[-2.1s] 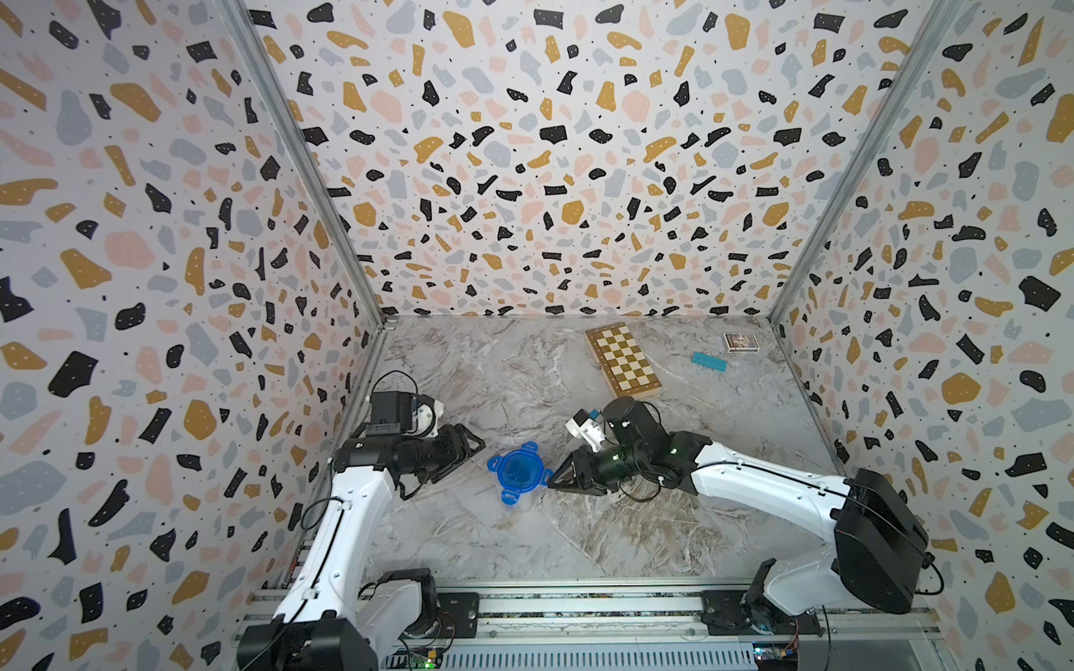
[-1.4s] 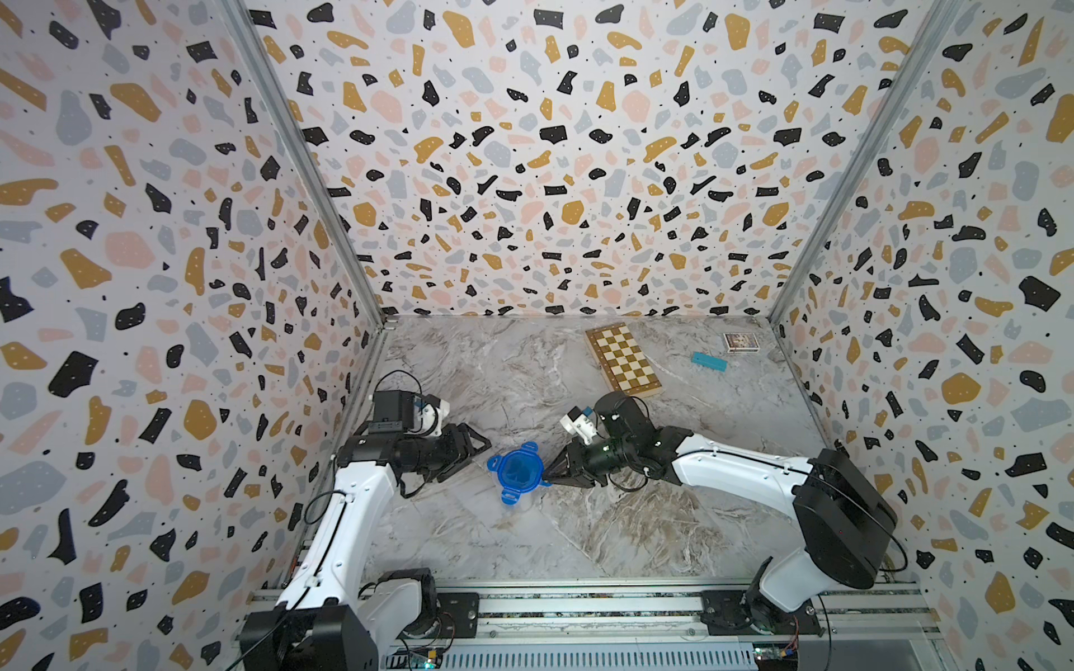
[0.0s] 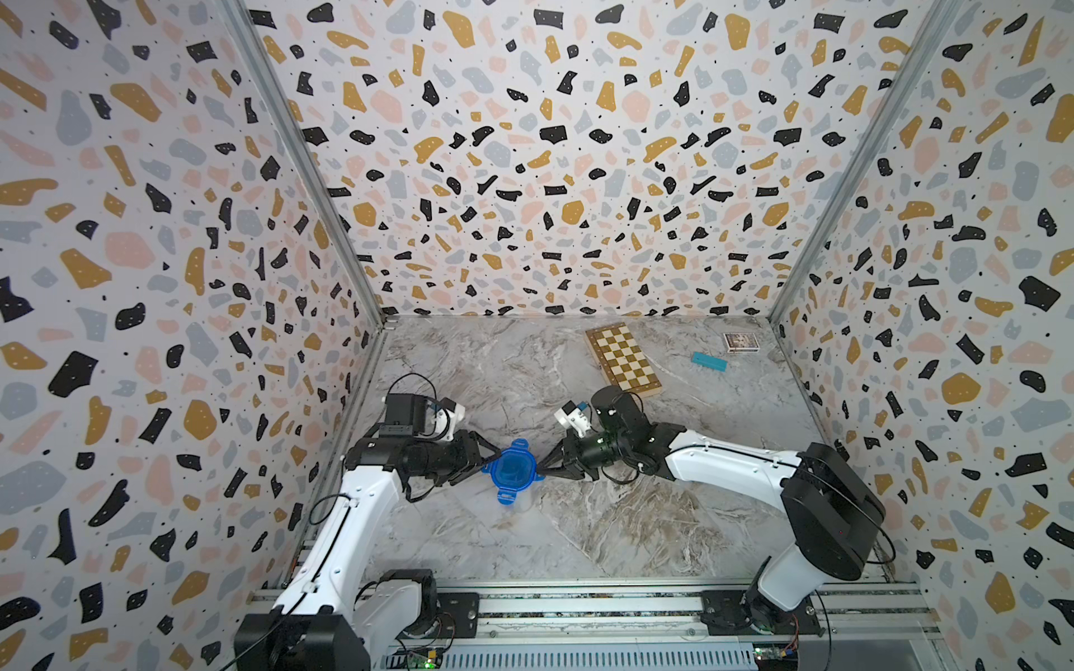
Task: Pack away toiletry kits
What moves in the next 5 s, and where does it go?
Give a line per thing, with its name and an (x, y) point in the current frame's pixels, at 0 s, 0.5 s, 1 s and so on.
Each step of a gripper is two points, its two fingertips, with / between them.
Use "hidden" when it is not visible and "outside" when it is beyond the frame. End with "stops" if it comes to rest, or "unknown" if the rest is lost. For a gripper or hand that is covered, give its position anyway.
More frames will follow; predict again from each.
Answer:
right gripper: (537, 468)/(542, 473) (537, 468)/(542, 473) (538, 464)/(548, 472) (537, 454)/(558, 470) (529, 461)/(553, 466) (517, 480)/(537, 460) (512, 488)/(530, 458) stops

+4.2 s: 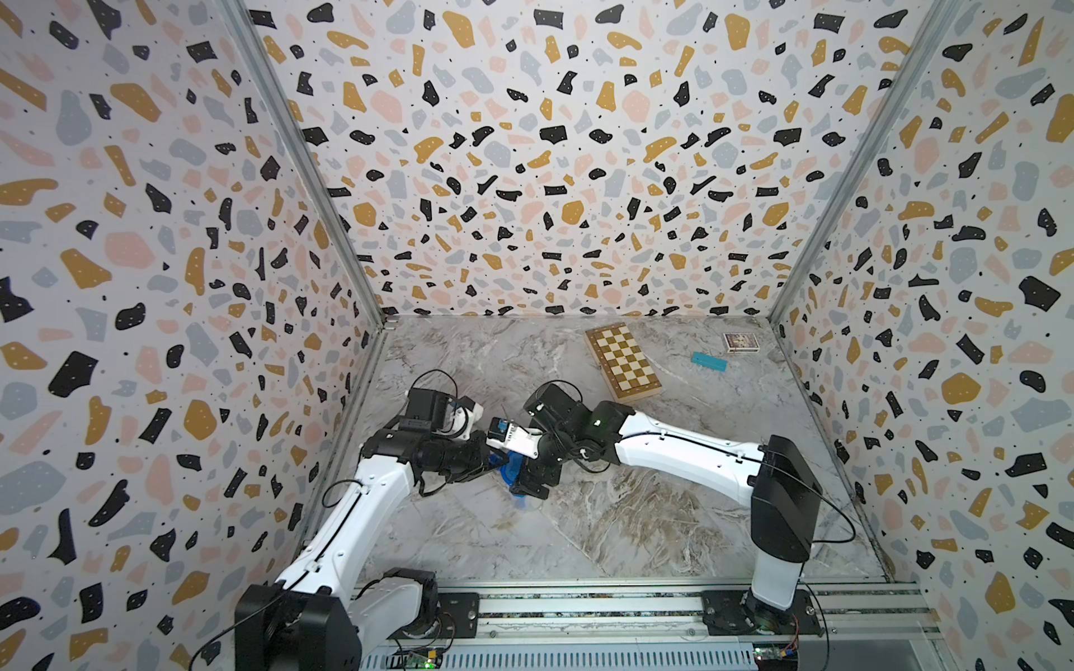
left gripper: (508, 456)/(503, 463) (508, 456)/(503, 463) (509, 456)/(504, 463) (510, 456)/(505, 463) (511, 456)/(505, 463) (514, 453)/(507, 461) (516, 442)/(509, 454) (532, 449)/(525, 462) (548, 463)/(540, 475) (557, 470)/(549, 481) (556, 473)/(548, 484)
right gripper: (512, 486)/(530, 458) (512, 492)/(530, 460) (513, 493)/(531, 460) (514, 494)/(532, 461) (515, 495)/(532, 461) (536, 472)/(554, 468) (579, 446)/(593, 461) (602, 442)/(611, 452) (607, 442)/(614, 452) stops

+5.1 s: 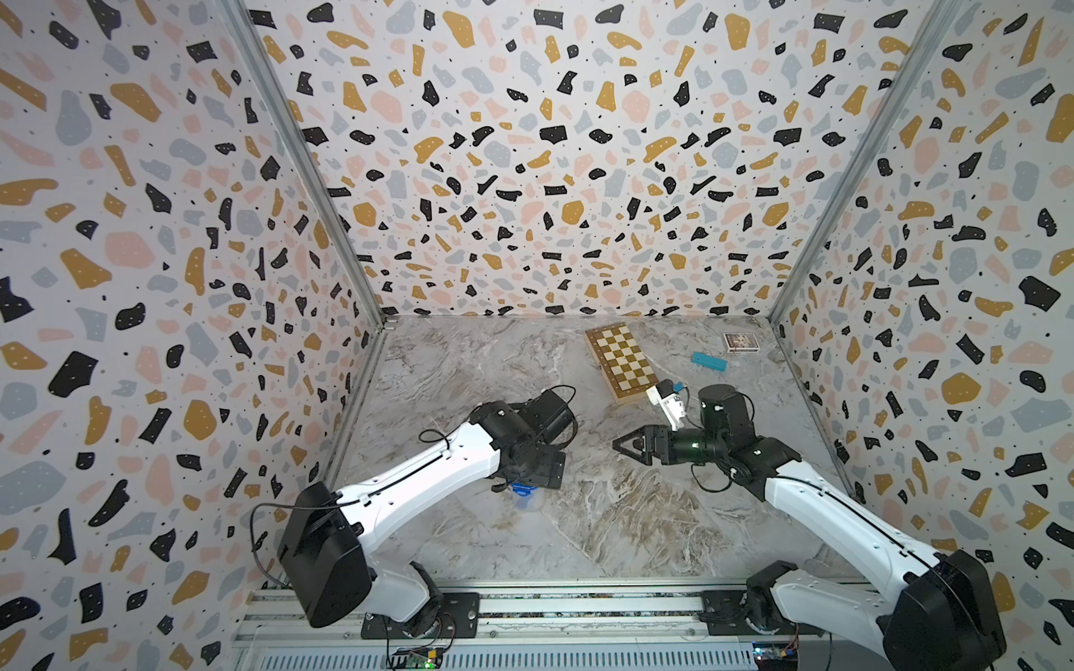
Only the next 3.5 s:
left gripper: (555, 475)/(547, 485) (554, 475)/(545, 485) (569, 454)/(560, 467) (479, 432)/(444, 434) (471, 435)/(410, 440) (469, 427)/(406, 434) stops
right gripper: (613, 441)/(619, 450) (616, 441)/(621, 448) (623, 434)/(630, 442) (677, 396)/(682, 419) (692, 414)/(741, 419) (694, 419)/(753, 421) stops

